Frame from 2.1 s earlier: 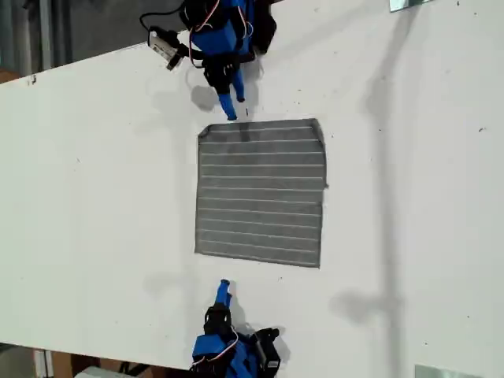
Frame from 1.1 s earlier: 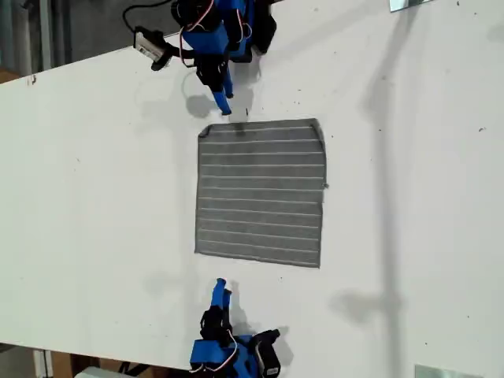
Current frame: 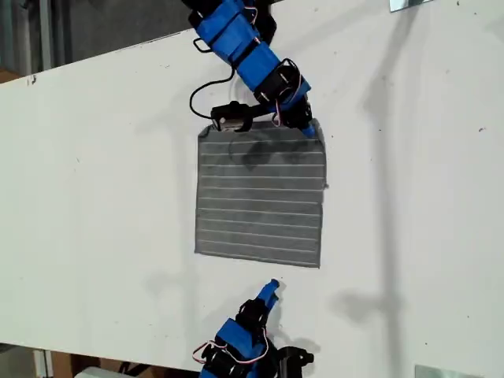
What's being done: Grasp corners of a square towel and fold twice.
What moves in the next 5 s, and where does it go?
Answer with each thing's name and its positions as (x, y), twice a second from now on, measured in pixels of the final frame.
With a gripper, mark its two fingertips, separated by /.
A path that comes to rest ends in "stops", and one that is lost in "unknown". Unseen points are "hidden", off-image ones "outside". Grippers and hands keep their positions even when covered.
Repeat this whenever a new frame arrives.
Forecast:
gray striped towel: (261, 192) (261, 192) (261, 192) (262, 191) (262, 190) (263, 189) (264, 187) (264, 189) (261, 192) (253, 191) (246, 188)
robot's left gripper: (276, 291)/(278, 284) (277, 291)/(278, 283) (277, 290)/(279, 283) (278, 288)/(280, 281) (286, 280)/(288, 272) (311, 265)/(315, 257) (319, 254)/(321, 250) (318, 256)/(318, 256) (312, 257)/(313, 257) (276, 255)/(276, 255) (254, 249)/(254, 249)
robot's right gripper: (303, 116)/(300, 98) (314, 123)/(310, 105) (317, 126)/(315, 114) (320, 129)/(319, 125) (320, 129)/(320, 128) (320, 129)/(320, 128) (317, 126)/(317, 126) (317, 127)/(317, 127) (301, 132)/(301, 132) (273, 129)/(273, 129) (246, 136)/(246, 135)

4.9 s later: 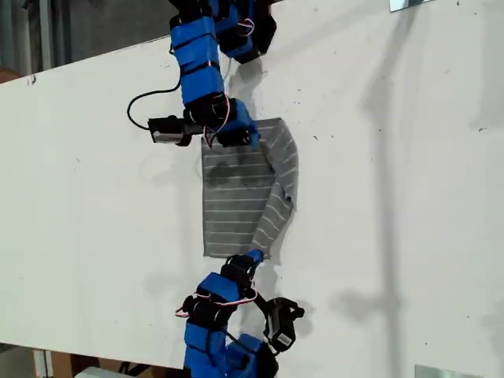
gray striped towel: (247, 188) (244, 189) (244, 189) (244, 189) (244, 189) (244, 190) (241, 190) (234, 190) (228, 189) (224, 190) (220, 191)
robot's left gripper: (259, 251)/(259, 251) (247, 252)/(247, 252) (253, 251)/(253, 251) (256, 250)/(256, 250) (257, 250)/(257, 250) (258, 249)/(258, 249) (259, 250)/(259, 250) (244, 255)/(244, 255) (212, 262)/(212, 262) (201, 257)/(201, 257) (193, 252)/(193, 252)
robot's right gripper: (251, 135)/(251, 134) (254, 139)/(253, 126) (264, 128)/(263, 108) (266, 132)/(265, 114) (268, 135)/(268, 130) (266, 143)/(266, 143) (249, 138)/(249, 138) (224, 128)/(224, 127) (210, 122)/(210, 122) (198, 132)/(198, 131) (191, 137)/(191, 136)

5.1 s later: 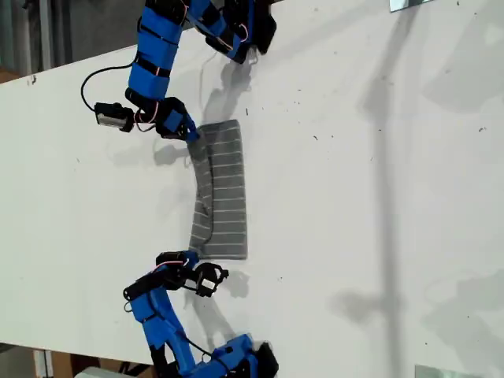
gray striped towel: (219, 191) (221, 189) (224, 187) (224, 188) (224, 188) (224, 189) (224, 189) (223, 176) (219, 154) (217, 157) (218, 176)
robot's left gripper: (193, 251)/(193, 251) (208, 249)/(208, 249) (222, 250)/(222, 250) (221, 250)/(223, 240) (206, 267)/(208, 251) (212, 265)/(213, 249) (221, 275)/(222, 260) (229, 291)/(227, 278) (232, 293)/(229, 282) (221, 294)/(218, 285) (217, 295)/(214, 287)
robot's right gripper: (190, 138)/(190, 137) (203, 133)/(203, 133) (221, 128)/(221, 127) (221, 123)/(219, 104) (217, 116)/(216, 91) (230, 113)/(228, 92) (231, 131)/(230, 128) (230, 117)/(230, 116) (218, 97)/(218, 96) (206, 124)/(207, 124) (204, 177)/(204, 176)

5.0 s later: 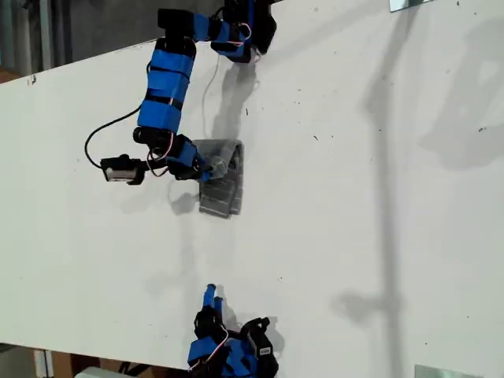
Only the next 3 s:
robot's left gripper: (217, 295)/(214, 287) (217, 295)/(214, 287) (217, 295)/(214, 287) (217, 295)/(214, 287) (217, 294)/(214, 286) (228, 291)/(226, 284) (232, 289)/(232, 284)
robot's right gripper: (204, 177)/(204, 176) (203, 190)/(201, 179) (194, 179)/(192, 162) (212, 126)/(212, 107) (220, 108)/(226, 93) (238, 103)/(247, 89) (241, 101)/(247, 87)

